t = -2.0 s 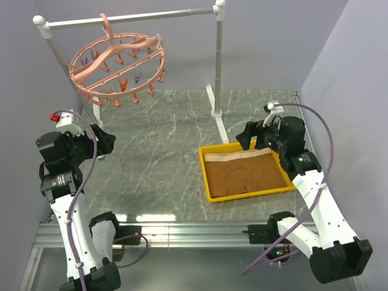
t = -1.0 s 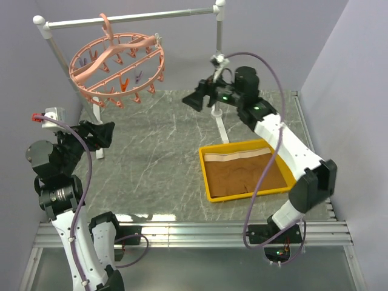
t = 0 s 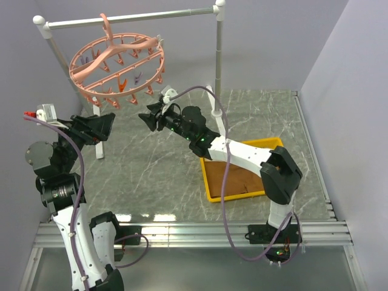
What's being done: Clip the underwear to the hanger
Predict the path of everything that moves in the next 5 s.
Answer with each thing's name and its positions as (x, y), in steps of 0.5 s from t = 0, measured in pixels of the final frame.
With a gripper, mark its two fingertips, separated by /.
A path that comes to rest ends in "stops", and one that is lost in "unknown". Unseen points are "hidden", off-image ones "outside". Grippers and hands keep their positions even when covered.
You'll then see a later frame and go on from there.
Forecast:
robot's left gripper: (96, 115)/(112, 112) (101, 117)/(116, 117) (103, 116)/(117, 116) (102, 113)/(112, 111) (112, 106)/(118, 104) (115, 104)/(121, 101) (116, 99)/(119, 98) (117, 99)/(117, 99) (118, 98)/(118, 98) (120, 98)/(120, 98) (118, 101)/(126, 99)
robot's right gripper: (139, 114)/(147, 107) (133, 112)/(140, 104) (128, 108)/(135, 100) (127, 107)/(133, 99) (125, 109)/(129, 103) (125, 106)/(129, 101) (123, 108)/(127, 103) (126, 111)/(133, 102) (127, 107)/(132, 98) (123, 108)/(127, 99) (124, 104)/(125, 101)

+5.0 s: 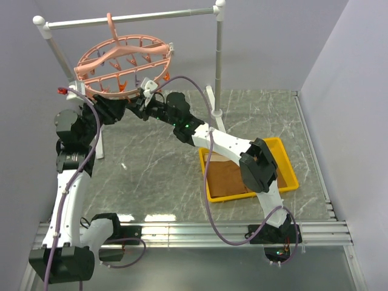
robot's left gripper: (118, 101)/(126, 99) (120, 100)/(128, 99) (117, 100)/(125, 98) (120, 99)/(127, 97) (121, 98)/(128, 96) (124, 95)/(124, 95) stops
robot's right gripper: (124, 104)/(125, 102) (124, 105)/(125, 103) (124, 105)/(126, 103) (124, 104)/(126, 102) (125, 104)/(126, 101) (125, 104)/(127, 101) (137, 134)/(144, 117) (189, 148)/(191, 136) (223, 161)/(225, 156) (226, 170)/(229, 165) (229, 170)/(229, 169)

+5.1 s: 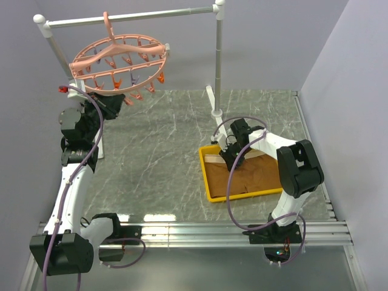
brown underwear with beige waistband: (244, 173) (244, 175) (244, 175) (244, 174) (243, 173) (242, 171) (241, 169) (239, 168) (235, 166) (229, 164) (232, 165)
robot's right gripper: (229, 170)/(229, 170) (230, 180)/(231, 178) (221, 165)/(223, 157) (218, 164)/(221, 153) (217, 165)/(218, 154) (215, 164)/(217, 152) (214, 163)/(215, 152) (216, 158)/(216, 158) (215, 149)/(215, 149) (212, 155)/(212, 155) (212, 160)/(212, 155)

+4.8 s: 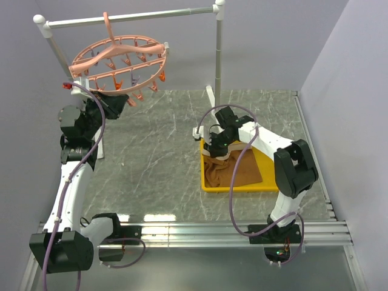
pink round clip hanger: (118, 64) (118, 64) (118, 63) (118, 63) (118, 63) (118, 63) (119, 63) (122, 63) (126, 63) (130, 63) (134, 64)
brown underwear with beige waistband: (232, 165) (233, 165) (234, 165) (235, 165) (236, 165) (236, 165) (229, 162) (204, 150) (175, 143) (162, 145) (147, 137)
robot's left gripper: (126, 95)/(126, 95) (126, 95)/(126, 95) (126, 95)/(126, 95) (126, 94)/(126, 94) (126, 95)/(126, 95) (126, 95)/(126, 95) (127, 95)/(127, 95) (129, 94)/(129, 94) (132, 93)/(132, 93) (135, 96)/(135, 96) (137, 99)/(137, 99)
robot's right gripper: (212, 157)/(212, 155) (215, 160)/(215, 153) (216, 159)/(216, 152) (218, 160)/(218, 154) (221, 162)/(220, 154) (221, 161)/(221, 155) (220, 150)/(220, 150) (200, 133)/(200, 133) (179, 130)/(179, 130) (161, 125)/(161, 125) (149, 117)/(149, 117)

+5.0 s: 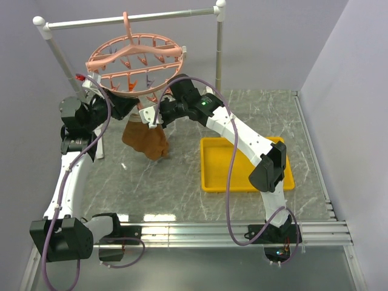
robot's left gripper: (137, 99)/(138, 99) (139, 101)/(139, 101) (139, 102)/(139, 102) (139, 103)/(140, 103) (139, 104)/(139, 104) (138, 106)/(139, 106) (138, 105)/(138, 106) (136, 104)/(140, 108) (135, 103)/(141, 110) (131, 102)/(142, 113) (122, 99)/(131, 103)
robot's right gripper: (149, 116)/(149, 116) (146, 117)/(146, 117) (145, 116)/(145, 116) (144, 115)/(144, 115) (143, 114)/(143, 114) (143, 115)/(143, 115) (142, 114)/(142, 114) (140, 109)/(140, 109) (139, 107)/(139, 107) (141, 108)/(141, 108) (145, 115)/(145, 114)

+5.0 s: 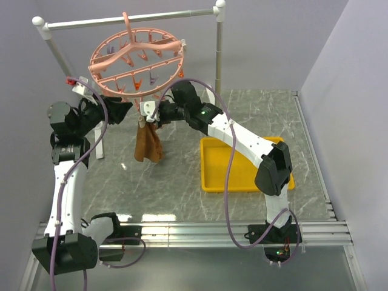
brown underwear with beige waistband: (148, 139) (143, 132) (142, 127) (137, 129) (132, 130) (130, 129) (130, 129) (130, 130) (129, 129) (131, 131) (132, 132)
robot's left gripper: (121, 98)/(131, 102) (114, 94)/(124, 94) (105, 89)/(116, 89) (109, 91)/(117, 92) (117, 101)/(125, 106) (122, 103)/(129, 106) (132, 109)/(139, 112) (147, 105)/(154, 110) (152, 97)/(157, 100) (153, 97)/(155, 99) (151, 100)/(154, 102)
robot's right gripper: (145, 116)/(145, 114) (150, 123)/(149, 112) (168, 110)/(171, 100) (171, 92)/(175, 84) (167, 89)/(170, 82) (162, 91)/(166, 85) (163, 90)/(167, 85) (164, 90)/(167, 86) (165, 93)/(167, 90) (158, 97)/(160, 94) (152, 98)/(154, 96)

